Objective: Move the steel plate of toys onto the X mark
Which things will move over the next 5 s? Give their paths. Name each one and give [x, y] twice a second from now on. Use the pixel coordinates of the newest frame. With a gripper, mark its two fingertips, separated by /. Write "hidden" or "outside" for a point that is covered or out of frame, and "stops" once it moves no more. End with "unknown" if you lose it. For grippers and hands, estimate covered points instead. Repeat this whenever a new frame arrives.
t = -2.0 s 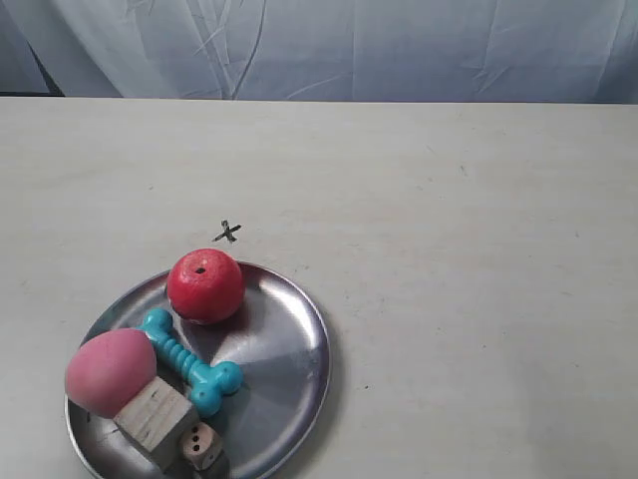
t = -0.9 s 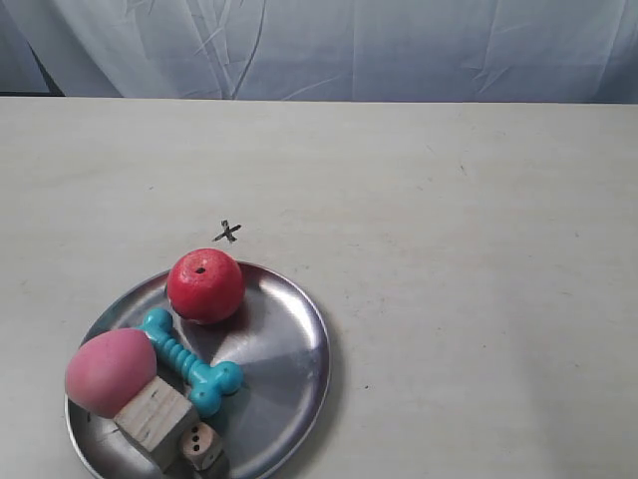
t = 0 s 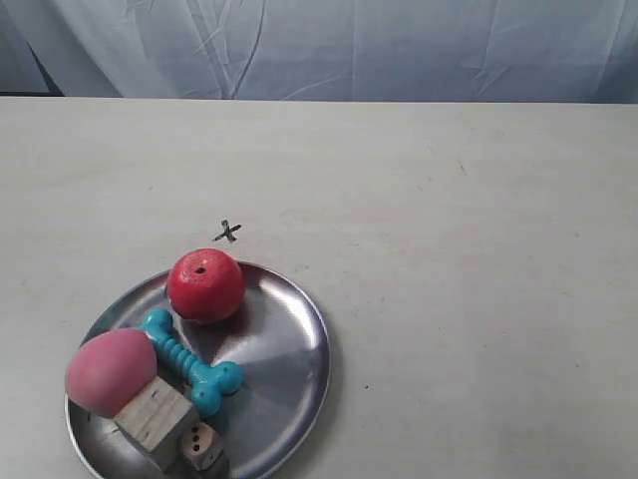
robot's left gripper: outside [66, 248]/[66, 248] [53, 315]/[53, 315] [29, 355]/[45, 350] [36, 364]/[55, 357] [55, 378]/[73, 369] [65, 373]/[82, 365] [60, 364]/[78, 356] [64, 371]/[91, 360] [70, 378]/[99, 367] [71, 380]/[100, 369]
robot's right gripper: outside [497, 322]/[497, 322] [435, 331]/[435, 331] [420, 321]/[453, 323] [420, 328]/[450, 330] [403, 335]/[431, 339] [388, 351]/[416, 353] [388, 347]/[416, 350] [389, 345]/[418, 347] [379, 364]/[408, 367] [353, 361]/[383, 364]

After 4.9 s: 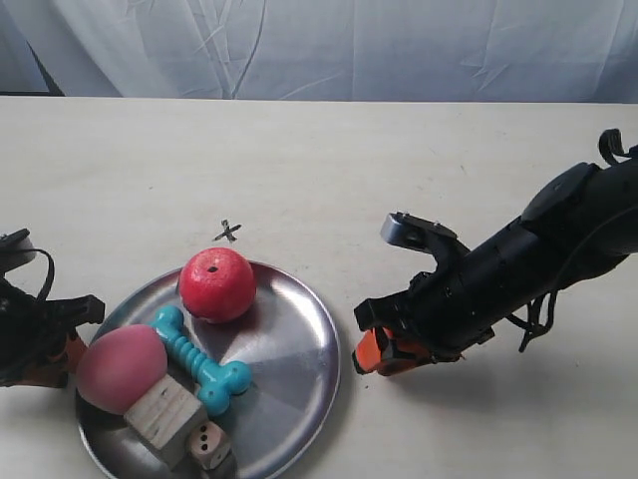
round steel plate of toys: [207, 373] [207, 373] [201, 372] [196, 365] [195, 359] [189, 319] [184, 287] [191, 260] [205, 236] [210, 235] [209, 241]
robot's left gripper: [71, 380]/[99, 369] [72, 379]/[100, 368] [83, 376]/[91, 372] [81, 378]/[86, 376] [82, 367]/[87, 365] [76, 329]/[81, 328] [74, 310]/[79, 309] [81, 265]/[85, 264] [116, 235]/[120, 234] [117, 224]/[121, 223] [113, 236]/[129, 232]
robot's right gripper: [356, 365]/[386, 367] [322, 383]/[352, 384] [316, 392]/[331, 393] [309, 369]/[319, 371] [310, 367]/[316, 368] [296, 315]/[300, 316] [285, 314]/[288, 315] [280, 276]/[283, 277] [298, 262]/[300, 263] [297, 259]/[300, 261] [290, 268]/[303, 274]

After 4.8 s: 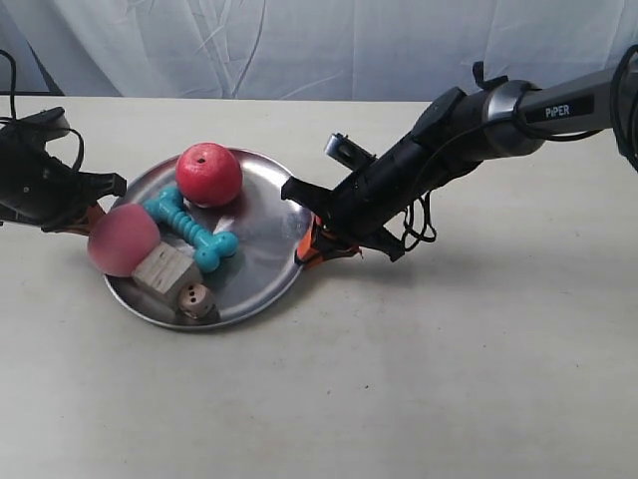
round steel plate of toys: [208, 238] [209, 245] [210, 251] stops
robot's left gripper: [115, 232]/[119, 231] [114, 239]/[138, 232] [108, 242]/[133, 237] [78, 233]/[104, 228] [49, 171]/[62, 168] outside outside outside stops
robot's right gripper: [297, 262]/[299, 263] [282, 268]/[307, 278] [294, 263]/[319, 273] [312, 254]/[338, 261] [344, 229]/[354, 230] [413, 192]/[414, 192] [516, 210]/[516, 210] [545, 187]/[545, 187] [589, 189]/[590, 189] outside outside

